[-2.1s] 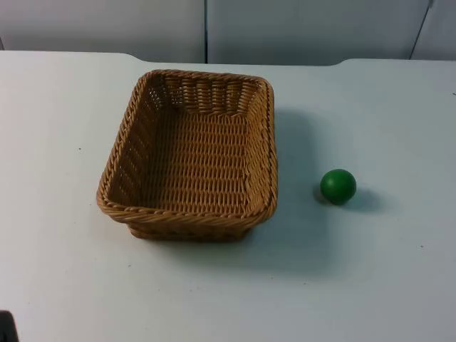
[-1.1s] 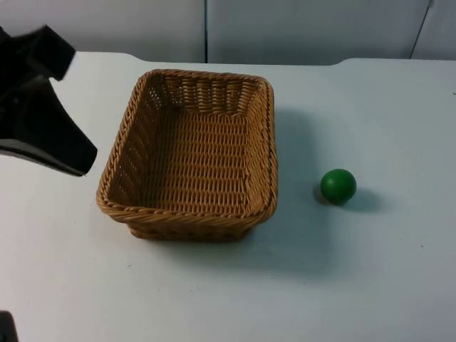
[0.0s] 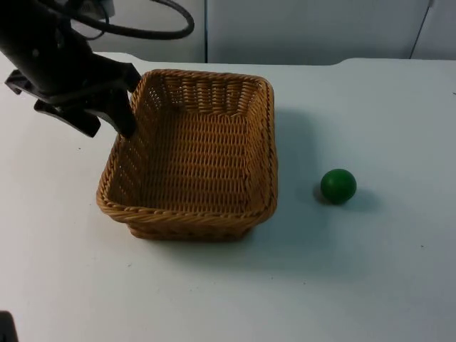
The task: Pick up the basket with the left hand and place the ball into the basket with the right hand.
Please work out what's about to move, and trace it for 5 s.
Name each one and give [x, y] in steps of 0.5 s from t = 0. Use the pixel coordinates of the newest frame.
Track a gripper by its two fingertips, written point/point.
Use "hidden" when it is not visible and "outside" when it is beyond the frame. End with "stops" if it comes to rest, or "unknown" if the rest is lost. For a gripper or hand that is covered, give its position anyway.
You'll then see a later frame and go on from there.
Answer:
brown wicker basket: [192, 155] [192, 155] [190, 167] [163, 120] [168, 118] [168, 116] [167, 114] [167, 114] [165, 100] [160, 86] [160, 82]
robot's left gripper: [100, 130]/[131, 130] [108, 174]/[136, 174] [125, 175]/[132, 174] [103, 136]/[110, 134] [109, 135]/[116, 132] [109, 134]/[117, 131] [109, 133]/[116, 130] [109, 133]/[116, 130] [105, 122]/[113, 119] [98, 104]/[105, 101] [97, 102]/[105, 100]
robot's right gripper: outside outside outside outside outside outside outside outside outside [454, 100]/outside [363, 115]/[422, 97]

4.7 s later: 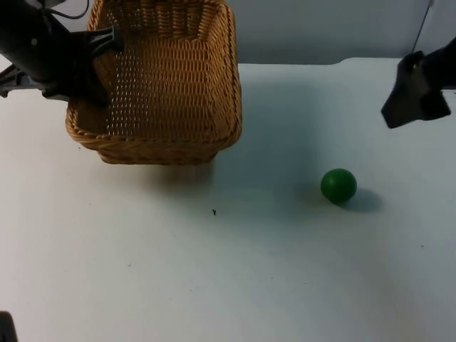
brown wicker basket: [158, 81] [161, 84] [163, 86] [164, 88] [165, 89] [165, 89] [165, 89] [165, 88] [165, 88] [166, 92] [170, 96]
green ball: [338, 187] [338, 187] [338, 187] [338, 187] [338, 187] [338, 187] [338, 187] hidden hidden [213, 33] [193, 49]
robot's left gripper: [98, 102]/[105, 100] [97, 102]/[105, 99] [103, 110]/[110, 107] [104, 111]/[111, 108] [105, 112]/[112, 109] [105, 112]/[112, 109] [105, 112]/[112, 109] [105, 112]/[112, 109] [104, 111]/[111, 108] [105, 112]/[112, 109] [109, 121]/[116, 118]
robot's right gripper: [393, 118]/[452, 94] [352, 134]/[410, 116] [327, 172]/[380, 155] [312, 166]/[364, 150] [312, 171]/[363, 157] [311, 183]/[362, 169] [309, 192]/[360, 179] [318, 179]/[344, 174] [291, 6]/[319, 1] [210, 27]/[238, 20] [181, 40]/[209, 39]

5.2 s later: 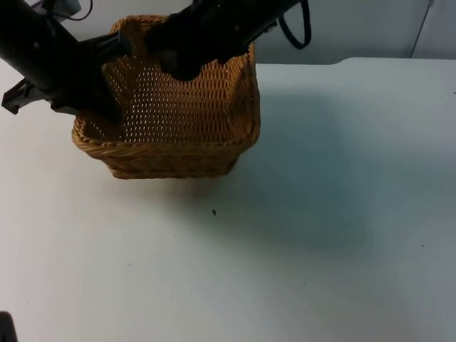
brown wicker basket: [171, 98] [172, 99] [172, 100] [172, 100] [172, 101] [171, 100] [173, 97] [172, 110] [160, 155] [169, 184] [177, 191]
green ball: [180, 61] [171, 62] [171, 57] [170, 71] [152, 108] [141, 106] [142, 103] [141, 115] [130, 151] [139, 176] [156, 189]
robot's left gripper: [111, 120]/[118, 116] [112, 120]/[119, 117] [112, 121]/[119, 118] [113, 121]/[120, 118] [112, 121]/[119, 118] [112, 121]/[119, 118] [111, 119]/[118, 116] [118, 128]/[125, 125] [110, 158]/[117, 157] [108, 170]/[114, 171] [116, 186]/[126, 186]
robot's right gripper: [166, 62]/[193, 56] [154, 67]/[181, 59] [153, 60]/[180, 53] [157, 65]/[191, 56] [173, 78]/[211, 69] outside outside outside outside outside outside

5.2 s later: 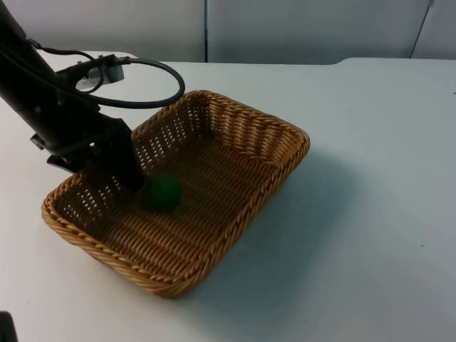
green ball: [162, 192] [184, 204] [186, 205] [180, 203] [184, 205] stops
robot's left gripper: [109, 185]/[136, 185] [99, 145]/[129, 146] outside outside stops

